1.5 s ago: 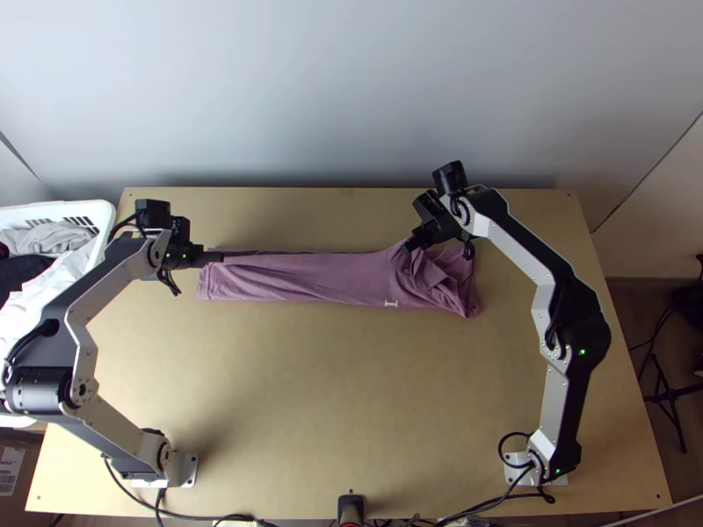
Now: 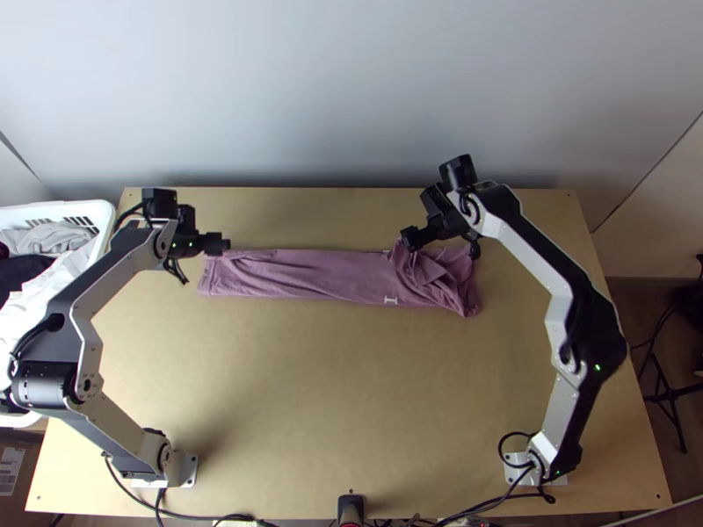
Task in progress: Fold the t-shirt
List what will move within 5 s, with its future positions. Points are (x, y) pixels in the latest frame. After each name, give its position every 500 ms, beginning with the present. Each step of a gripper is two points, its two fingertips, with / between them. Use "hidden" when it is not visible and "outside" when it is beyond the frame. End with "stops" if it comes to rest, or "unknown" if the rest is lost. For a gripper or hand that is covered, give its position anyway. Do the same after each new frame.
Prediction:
mauve t-shirt: (343, 278) (343, 278) (344, 278) (349, 276) (359, 273) (371, 270) (392, 270) (403, 273) (408, 277) stops
robot's left gripper: (197, 243)/(220, 243) (196, 267)/(218, 267) (206, 277)/(226, 277) (231, 266)/(231, 266) (238, 233)/(239, 233) (274, 212)/(275, 212) (358, 212)/(359, 212) (425, 233)/(426, 233) (441, 257)/(441, 257) (420, 220)/(453, 234) (358, 248)/(389, 261)
robot's right gripper: (400, 243)/(431, 229) (391, 260)/(421, 243) (391, 269)/(421, 251) (395, 296)/(423, 278) (397, 308)/(424, 291) (411, 294)/(441, 277) (449, 285)/(483, 271) (477, 296)/(513, 284) (483, 303)/(520, 292) (474, 308)/(509, 297) (415, 293)/(445, 277)

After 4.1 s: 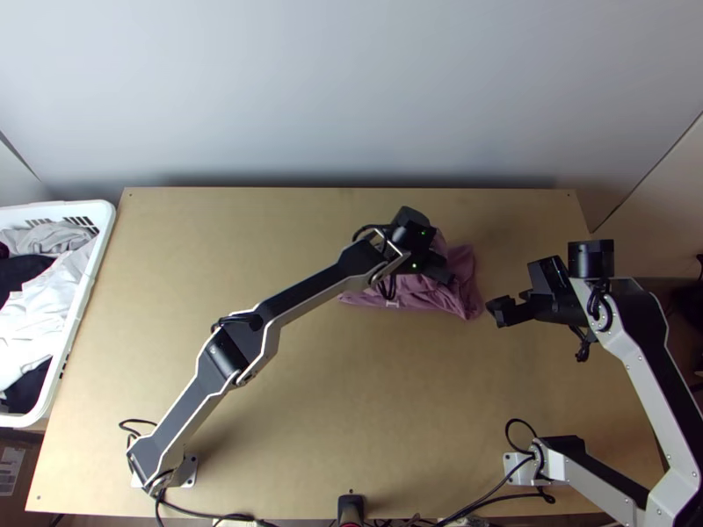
mauve t-shirt: (409, 278) (409, 280) (409, 280) (409, 280) (409, 281) (417, 279) (458, 268) (498, 258) (540, 248) (562, 250) (565, 252)
robot's left gripper: (441, 259)/(446, 262) (404, 214)/(437, 227) (355, 254)/(386, 268) (353, 266)/(382, 281) (347, 217)/(382, 231) (298, 182)/(340, 194) (221, 176)/(266, 180) (184, 203)/(230, 205) (167, 224)/(212, 224) (144, 247)/(191, 244) (109, 273)/(157, 263)
robot's right gripper: (483, 306)/(520, 295) (465, 303)/(500, 292) (408, 295)/(438, 279) (408, 299)/(437, 284) (394, 279)/(422, 261) (392, 292)/(419, 274) (414, 289)/(442, 272) (471, 270)/(504, 265) (520, 254)/(553, 262) (541, 248)/(574, 260) (544, 222)/(579, 231)

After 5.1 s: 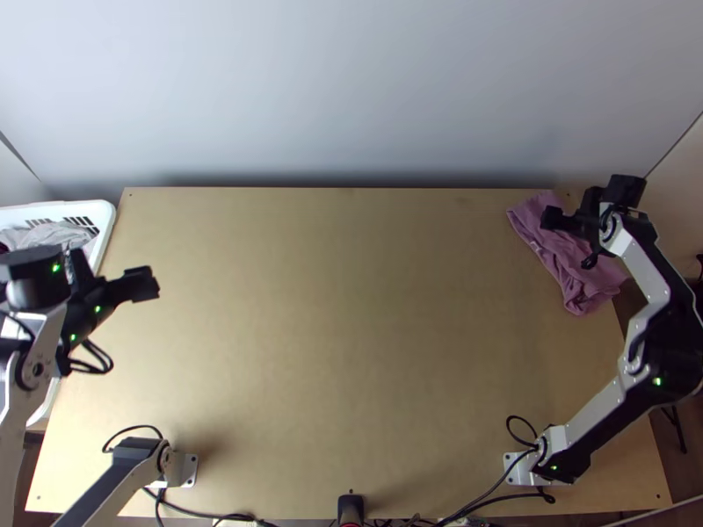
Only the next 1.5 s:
robot's left gripper: (104, 280)/(151, 270) (100, 311)/(147, 302) (108, 318)/(155, 312) (130, 330)/(173, 327)
robot's right gripper: (542, 216)/(578, 224) (496, 243)/(537, 236) (484, 314)/(525, 303) (505, 324)/(549, 319)

